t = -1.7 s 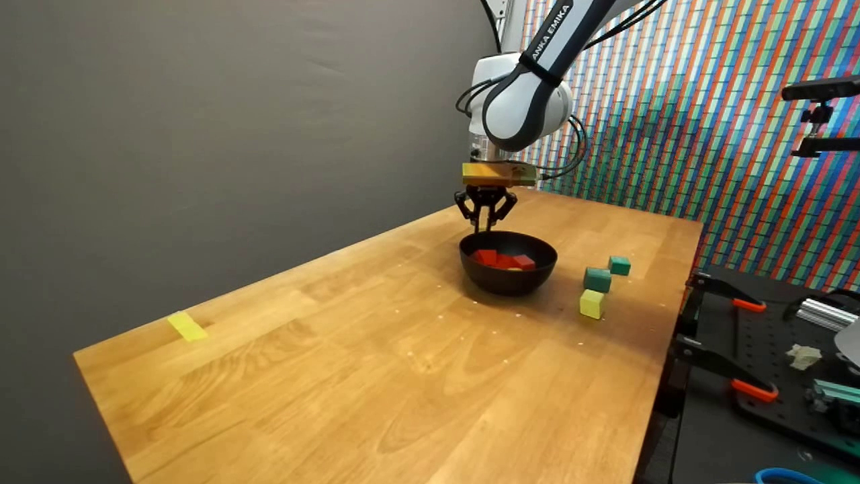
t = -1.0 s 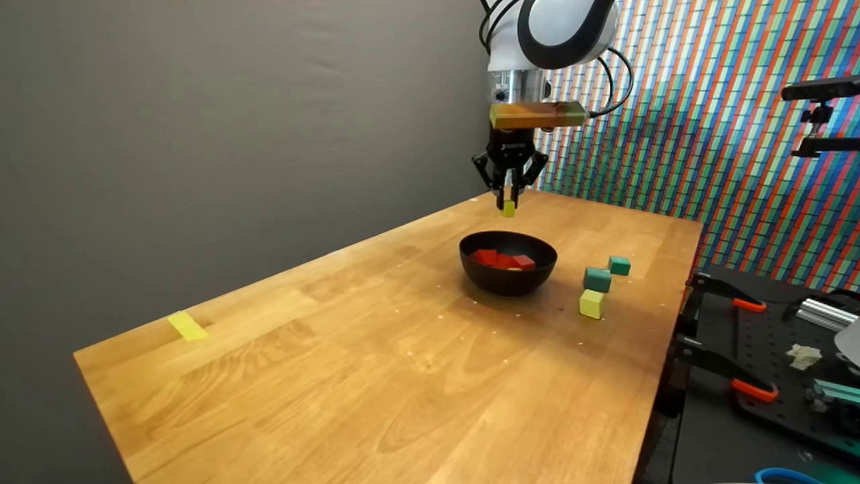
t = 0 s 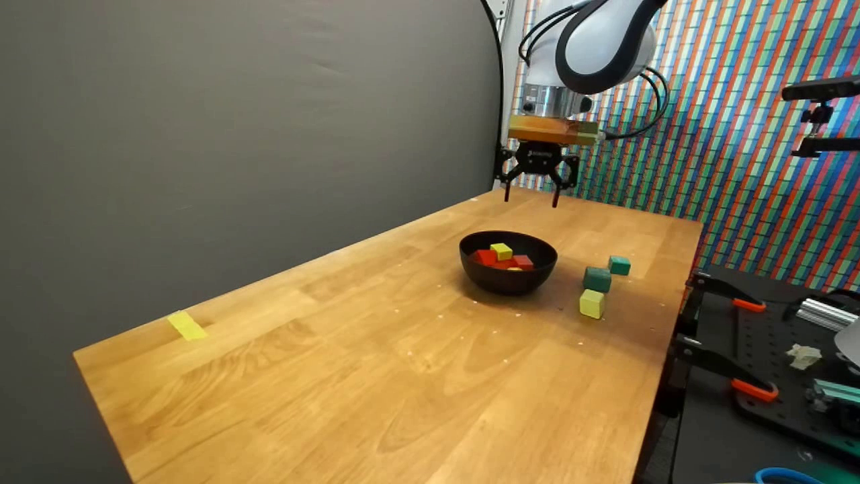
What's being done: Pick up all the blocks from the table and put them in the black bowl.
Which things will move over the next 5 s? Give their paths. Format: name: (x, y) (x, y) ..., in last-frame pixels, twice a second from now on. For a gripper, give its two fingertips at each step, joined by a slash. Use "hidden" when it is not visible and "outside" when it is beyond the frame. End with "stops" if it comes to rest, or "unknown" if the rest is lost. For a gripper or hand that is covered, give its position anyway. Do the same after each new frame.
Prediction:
red block: hidden hidden hidden hidden (513, 194) (517, 208) (523, 231) (528, 255) stops
gripper: (554, 206)/(510, 201) (566, 226)/(523, 220) (545, 251)/(510, 246) (527, 256)/(513, 254) (523, 217)/(509, 214) (524, 206)/(508, 203) (545, 219)/(517, 220) (601, 206)/(565, 224) (646, 214)/(626, 237) (616, 247)/(611, 271) (618, 304)/(617, 325)

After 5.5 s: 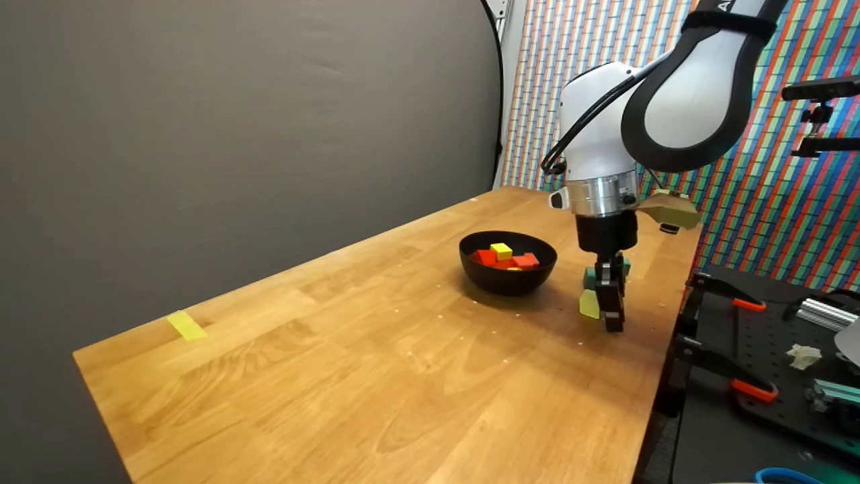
gripper: (616, 323)/(615, 331) (610, 318)/(606, 342) (601, 297)/(589, 330) (584, 283)/(567, 313) (575, 298)/(567, 311) (581, 293)/(576, 304) (592, 294)/(589, 318) (608, 306)/(613, 329) (619, 322)/(620, 332) (611, 328)/(609, 333) (611, 296)/(596, 318)

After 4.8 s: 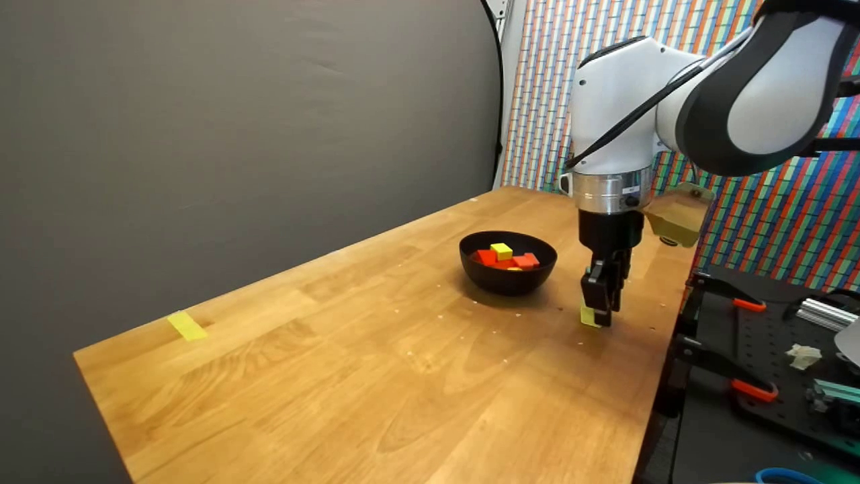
large yellow block: (593, 313) (593, 313) (594, 305) (599, 299) (589, 249) (539, 214) (490, 268) stops
gripper: (610, 311)/(603, 324) (618, 289)/(597, 322) (598, 288)/(587, 313) (594, 299)/(590, 312) (582, 246)/(575, 259) (538, 208)/(527, 217) (518, 225)/(496, 236) (572, 217)/(557, 242) (615, 208)/(617, 234) (612, 235)/(630, 261) (613, 251)/(617, 279)

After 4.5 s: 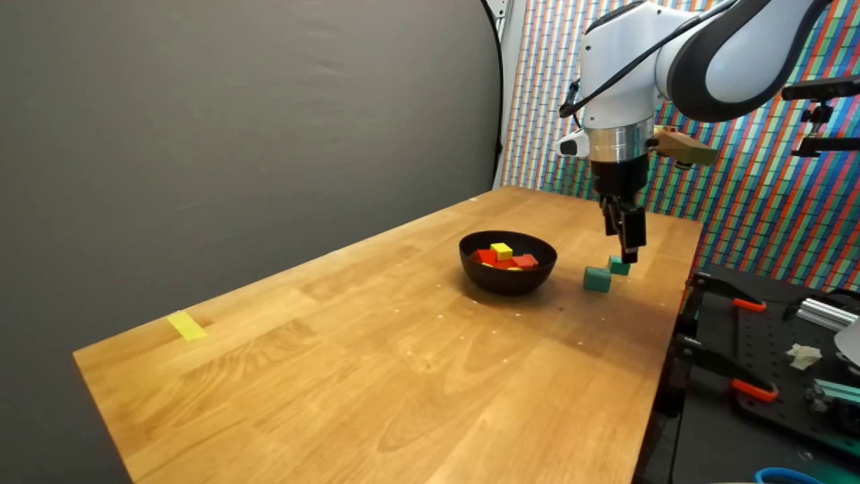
large teal block: (597, 280) (597, 280) (597, 280) (595, 278) (564, 254) (534, 230) (501, 223) (466, 254) stops
gripper: (611, 235)/(628, 262) (614, 253)/(618, 280) (614, 271)/(615, 292) (599, 274)/(599, 297) (594, 276)/(593, 288) (555, 229)/(551, 241) (504, 212)/(493, 221) (511, 219)/(486, 237) (568, 206)/(564, 230) (580, 215)/(581, 238) (603, 231)/(600, 253)

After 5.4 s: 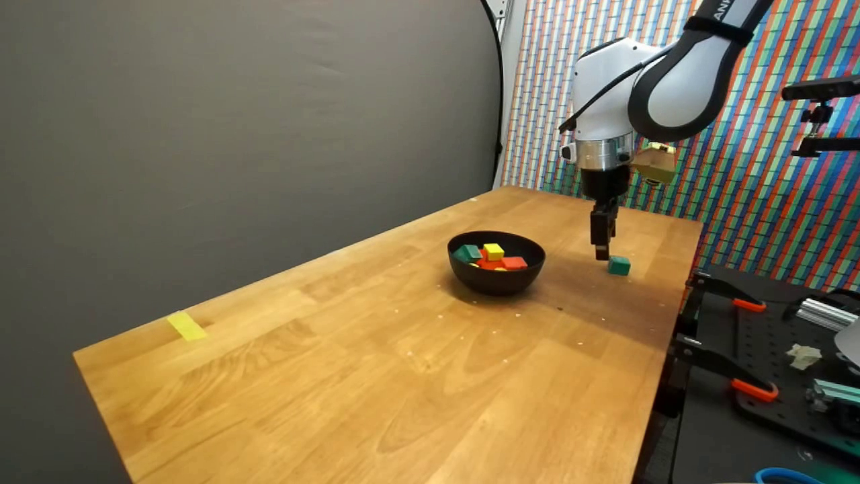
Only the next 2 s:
small teal cube: (619, 265) (619, 265) (616, 265) (592, 249) (559, 214)
gripper: (608, 237)/(603, 259) (629, 247)/(623, 272) (619, 263)/(613, 277) (595, 255)/(590, 265) (535, 199)/(529, 206)

